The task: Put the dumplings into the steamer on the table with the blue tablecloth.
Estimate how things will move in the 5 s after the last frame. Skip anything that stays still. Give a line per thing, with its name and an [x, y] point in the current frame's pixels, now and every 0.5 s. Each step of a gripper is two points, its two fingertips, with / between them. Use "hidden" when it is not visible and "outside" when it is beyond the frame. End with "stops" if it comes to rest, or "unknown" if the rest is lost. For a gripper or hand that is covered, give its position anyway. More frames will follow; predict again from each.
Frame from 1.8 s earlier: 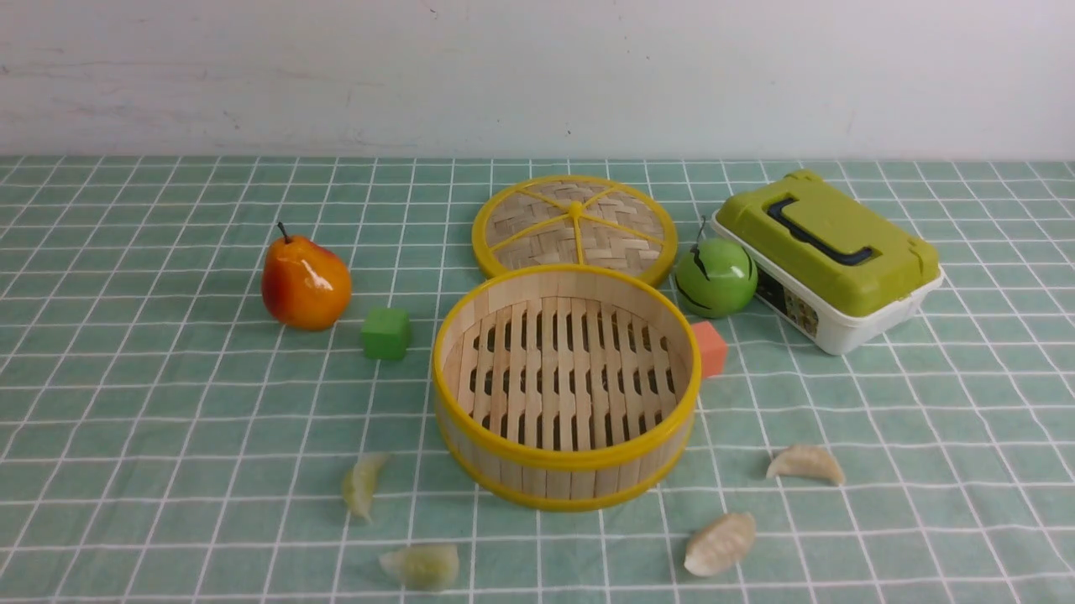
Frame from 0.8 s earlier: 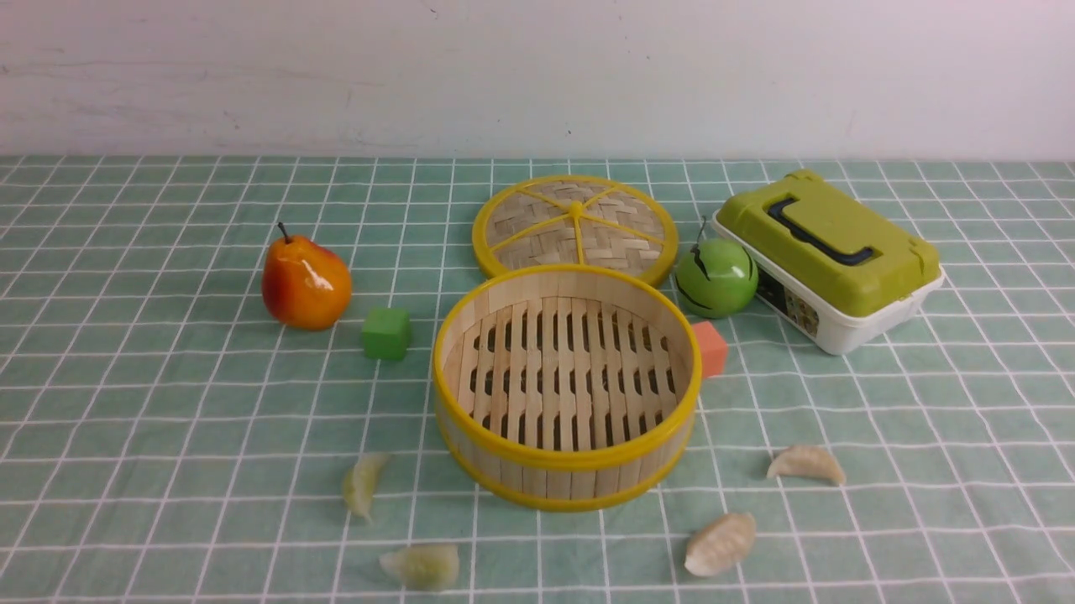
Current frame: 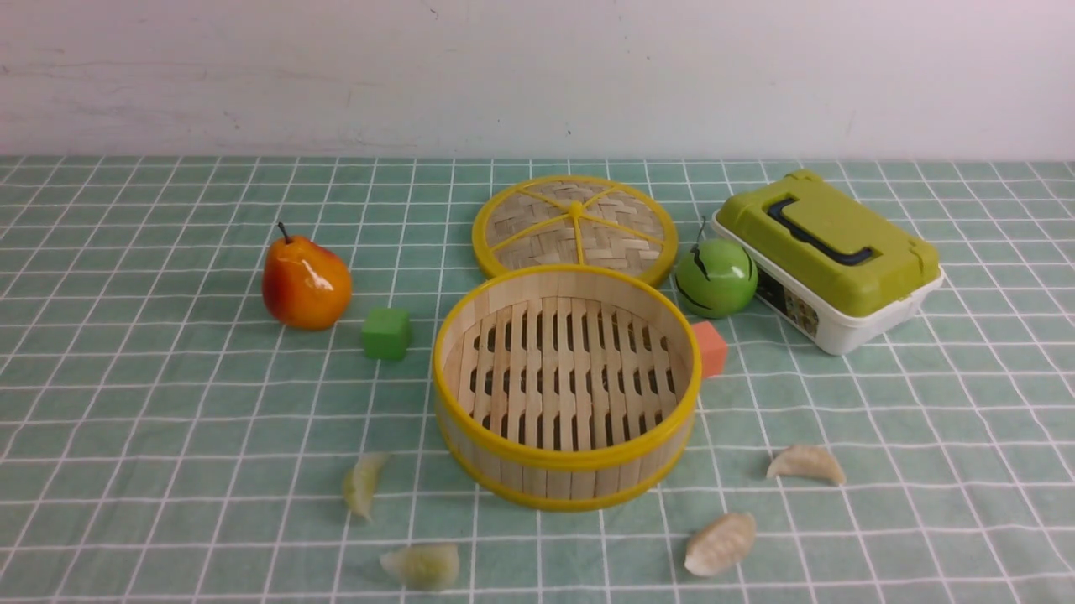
pale green dumpling: [361, 485] [361, 485] [361, 485] [361, 485] [377, 419] [471, 342] [590, 327] [594, 336] [598, 345] stops
pale green dumpling: [422, 565] [422, 565] [422, 565] [422, 565] [422, 565] [422, 565] [422, 565] [422, 565] [422, 565] hidden [465, 527]
robot's left gripper: outside outside [142, 480]/[145, 480] [311, 455]/[395, 461] [358, 484]/[384, 487] [516, 266]/[546, 268] [590, 343]/[621, 346] [530, 207]/[607, 217] [339, 349]/[401, 411] [412, 518]/[436, 594] [431, 576]/outside
robot's right gripper: outside outside [942, 523]/[942, 523] [914, 544]/[915, 543] [916, 532]/[918, 529] [908, 513]/[911, 510] [917, 522]/[921, 517] [913, 523]/[920, 516] [893, 526]/[900, 519] stops

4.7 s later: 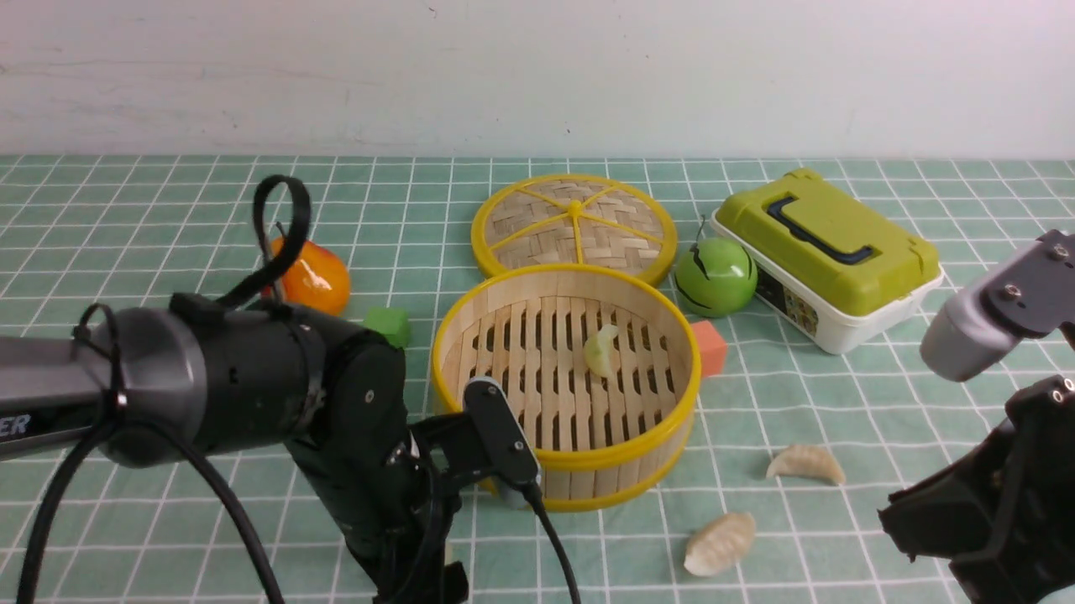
pale green dumpling: hidden [465, 527] hidden hidden hidden [544, 351] stops
beige dumpling: [806, 465] [806, 465] [806, 465] [806, 465] [806, 465] [806, 465] [806, 465] [806, 465] [796, 421] hidden hidden
robot's left gripper: [423, 551]/outside [435, 556]/[449, 583] [464, 442]/[488, 460] [535, 343]/[561, 350] [509, 362]/[554, 375] [455, 175]/[491, 181] [246, 418]/[246, 418] [253, 556]/[254, 556] [243, 560]/[243, 560] outside outside
robot's right gripper: [892, 527]/[902, 517] [891, 528]/[903, 516] [891, 530]/[905, 516] [889, 529]/[904, 514] [913, 518]/[929, 501] [942, 397]/[964, 389] [810, 449]/[854, 418] [788, 493]/[809, 444] [793, 428]/[803, 409] [575, 346]/[594, 333] [534, 414]/[573, 391]

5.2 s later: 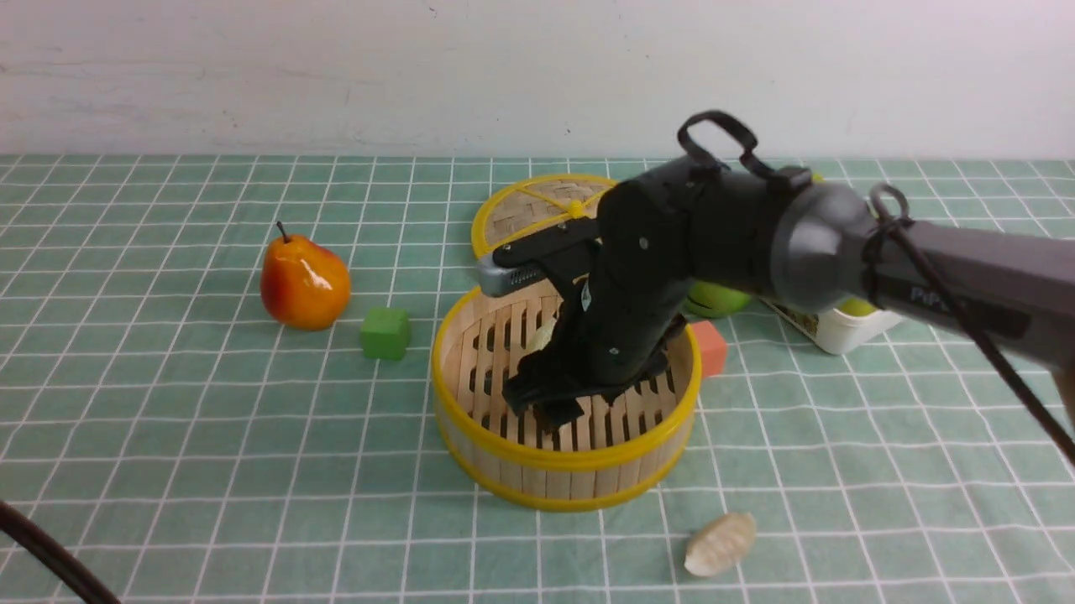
beige dumpling: [721, 544] [721, 544] [721, 544] [721, 544] [726, 541] [714, 493] [630, 382] [605, 413] stops
robot's right gripper: [542, 417]/[599, 389] [686, 487]/[755, 442] [699, 510]/[778, 509] [685, 543]/[753, 543] [695, 540]/[736, 539] [705, 478]/[746, 470] [593, 391]/[630, 382] [580, 393]/[633, 379] [713, 260]/[747, 248] [977, 258]/[977, 258] [992, 256]/[992, 256]

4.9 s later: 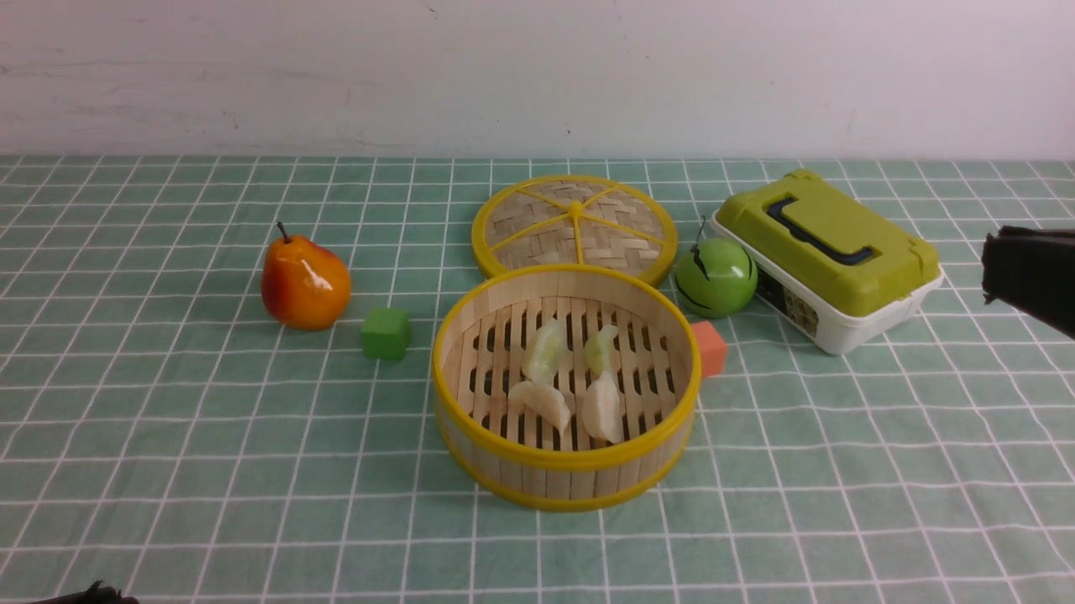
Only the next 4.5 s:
robot's right gripper: [992, 253]/[992, 252] outside outside outside stops

